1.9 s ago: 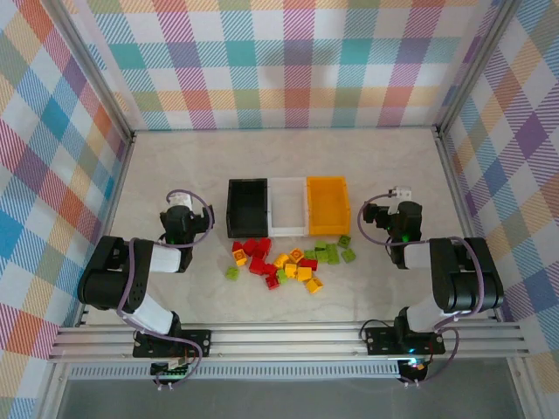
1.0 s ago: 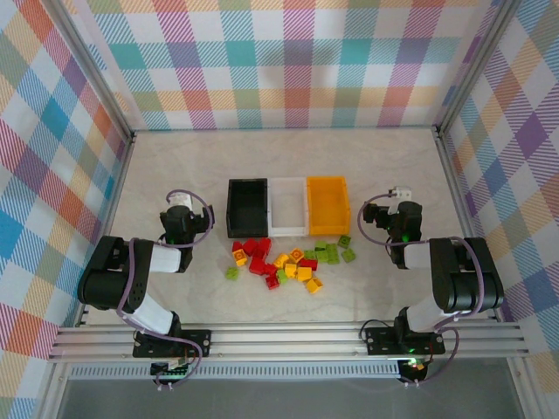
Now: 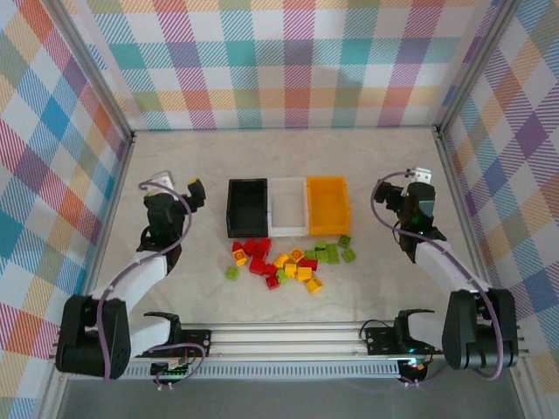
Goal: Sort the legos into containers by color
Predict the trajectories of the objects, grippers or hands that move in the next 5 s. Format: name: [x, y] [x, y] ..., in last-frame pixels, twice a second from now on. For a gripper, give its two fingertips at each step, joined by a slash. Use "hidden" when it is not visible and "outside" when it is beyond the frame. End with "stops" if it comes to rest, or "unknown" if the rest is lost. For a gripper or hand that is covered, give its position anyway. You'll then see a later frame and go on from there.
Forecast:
green lego brick: [348, 255] [348, 255] [348, 255] hidden hidden hidden hidden [327, 203] hidden hidden hidden
robot's left gripper: [161, 190]/[191, 181] [161, 205]/[177, 183] [204, 235]/[228, 219] [206, 245]/[230, 230] [208, 247]/[232, 232] [208, 248]/[233, 233] [206, 246]/[231, 230] [202, 250]/[229, 239] [214, 255]/[237, 250] [227, 253]/[246, 250] [230, 256]/[240, 255]
robot's right gripper: [385, 182]/[416, 189] [384, 198]/[407, 218] [338, 240]/[362, 247] [343, 249]/[362, 254] [341, 251]/[355, 254] [342, 251]/[354, 253] [341, 223]/[352, 226] [317, 194]/[335, 198] [307, 208]/[331, 212] [313, 216]/[336, 220] [317, 217]/[341, 221]

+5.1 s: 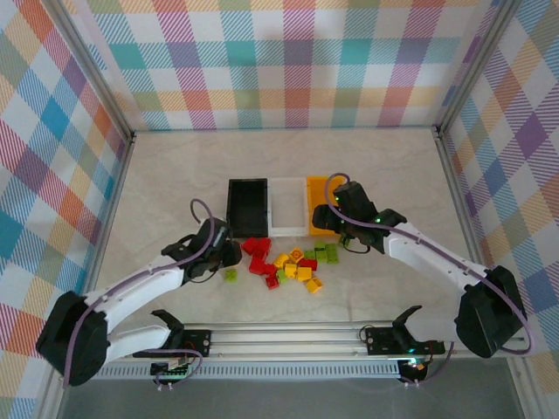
red lego brick: [259, 253] [259, 253] [259, 253] [259, 253] hidden hidden hidden [282, 209] hidden [288, 200] [288, 200]
robot's left gripper: [227, 253]/[237, 251] [235, 200]/[244, 198] [233, 193]/[253, 190] [205, 216]/[234, 207] [184, 247]/[212, 236] [182, 254]/[210, 243] [189, 254]/[216, 242] [199, 260]/[226, 248] [216, 274]/[239, 270] [220, 276]/[234, 275] [248, 256]/[258, 256]
robot's right gripper: [318, 216]/[342, 221] [322, 224]/[345, 229] [311, 240]/[333, 244] [259, 258]/[281, 254] [249, 250]/[270, 251] [255, 253]/[267, 255] [266, 247]/[275, 247] [283, 203]/[293, 204] [283, 201]/[305, 203] [302, 220]/[324, 223] [324, 231]/[346, 236]

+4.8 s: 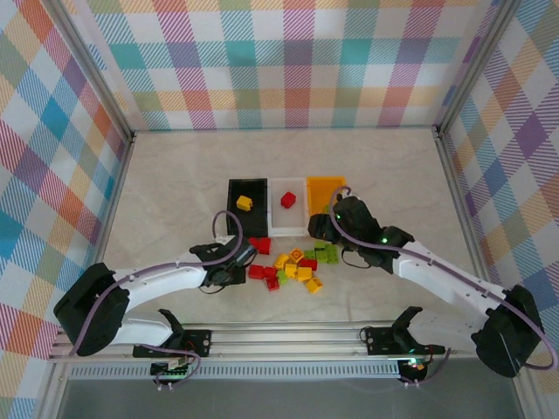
green lego brick: [328, 210] hidden hidden [329, 206] hidden hidden hidden hidden hidden hidden [335, 198]
robot's left gripper: [228, 272]/[237, 272] [312, 202]/[321, 203] [321, 195]/[345, 198] [267, 201]/[300, 203] [222, 246]/[252, 244] [215, 251]/[245, 247] [213, 255]/[243, 252] [227, 264]/[254, 265] [237, 266]/[258, 268] [221, 264]/[248, 265] [235, 268]/[254, 270]
robot's right gripper: [314, 222]/[336, 226] [335, 246]/[357, 252] [337, 248]/[359, 255] [337, 242]/[356, 250] [337, 239]/[352, 245] [344, 242]/[352, 244] [326, 202]/[335, 205] [315, 198]/[336, 203] [321, 213]/[342, 219] [322, 214]/[343, 221] [324, 217]/[345, 224]

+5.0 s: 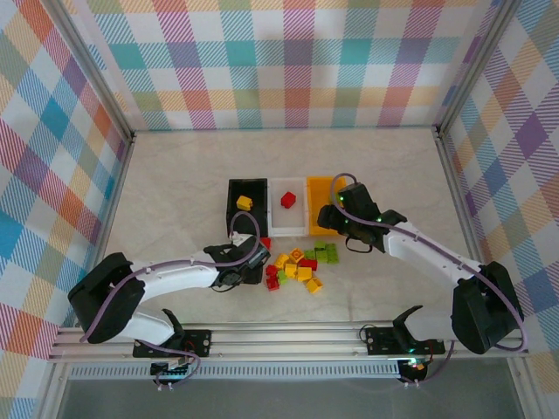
yellow lego brick: [314, 285] [314, 285] [314, 285] [314, 285] [314, 285] hidden hidden hidden [243, 215] stops
robot's left gripper: [235, 268]/[254, 270] [248, 246]/[262, 247] [280, 204]/[295, 205] [281, 199]/[312, 200] [238, 245]/[268, 246] [218, 252]/[248, 250] [204, 254]/[236, 250] [193, 262]/[224, 256] [200, 264]/[230, 261] [248, 277]/[274, 284] [253, 278]/[272, 283]
robot's right gripper: [324, 217]/[345, 224] [326, 222]/[347, 229] [324, 237]/[345, 243] [309, 266]/[330, 266] [304, 282]/[326, 279] [307, 283]/[320, 281] [295, 265]/[306, 263] [240, 208]/[251, 207] [236, 200]/[257, 199] [283, 232]/[305, 232] [296, 233]/[318, 234]

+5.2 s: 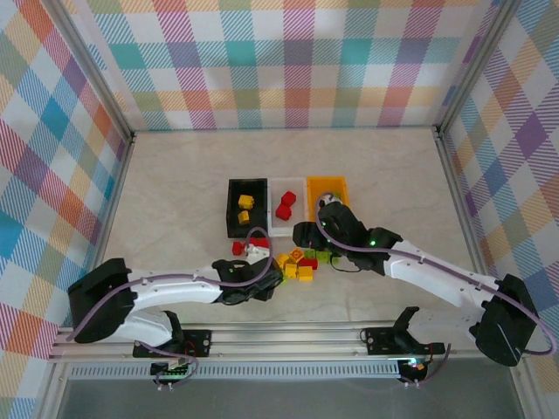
red lego brick: hidden [268, 285] hidden hidden hidden hidden [293, 205] [293, 205] [293, 205] [293, 205] hidden
robot's left gripper: [249, 278]/[267, 282] [239, 276]/[267, 281] [253, 278]/[272, 283] [253, 278]/[263, 280] [273, 214]/[284, 214] [283, 196]/[302, 197] [248, 205]/[279, 203] [216, 261]/[244, 255] [213, 262]/[242, 256] [207, 263]/[236, 257] [204, 269]/[233, 262]
robot's right gripper: [297, 232]/[319, 233] [298, 232]/[320, 234] [300, 231]/[323, 233] [303, 231]/[325, 234] [308, 240]/[330, 243] [313, 253]/[335, 256] [288, 251]/[309, 252] [288, 256]/[308, 255] [290, 254]/[302, 253] [283, 244]/[294, 242] [245, 207]/[256, 205]

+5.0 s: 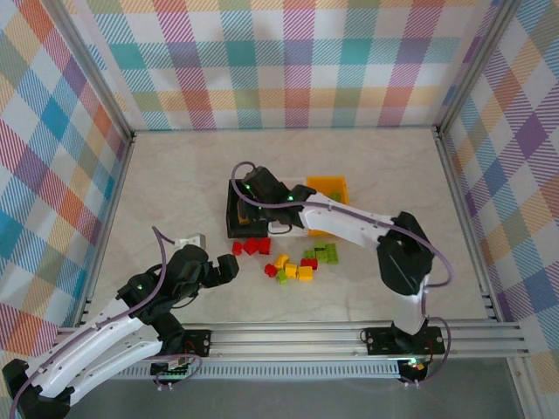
red lego brick: [271, 270] [271, 270] hidden hidden hidden hidden hidden [290, 215] [296, 221] stops
robot's left gripper: [204, 269]/[233, 262] [212, 273]/[242, 267] [248, 271]/[272, 272] [247, 268]/[267, 270] [242, 266]/[267, 269] [254, 268]/[263, 270] [266, 228]/[273, 229] [283, 202]/[296, 203] [279, 203]/[312, 205] [241, 245]/[271, 248] [232, 249]/[263, 250]
robot's right gripper: [245, 207]/[256, 206] [242, 200]/[263, 199] [292, 235]/[314, 234] [301, 237]/[323, 238] [302, 237]/[324, 238] [306, 235]/[328, 235] [311, 238]/[333, 241] [320, 250]/[342, 254] [320, 253]/[344, 258] [325, 252]/[345, 257] [345, 265]/[365, 274]

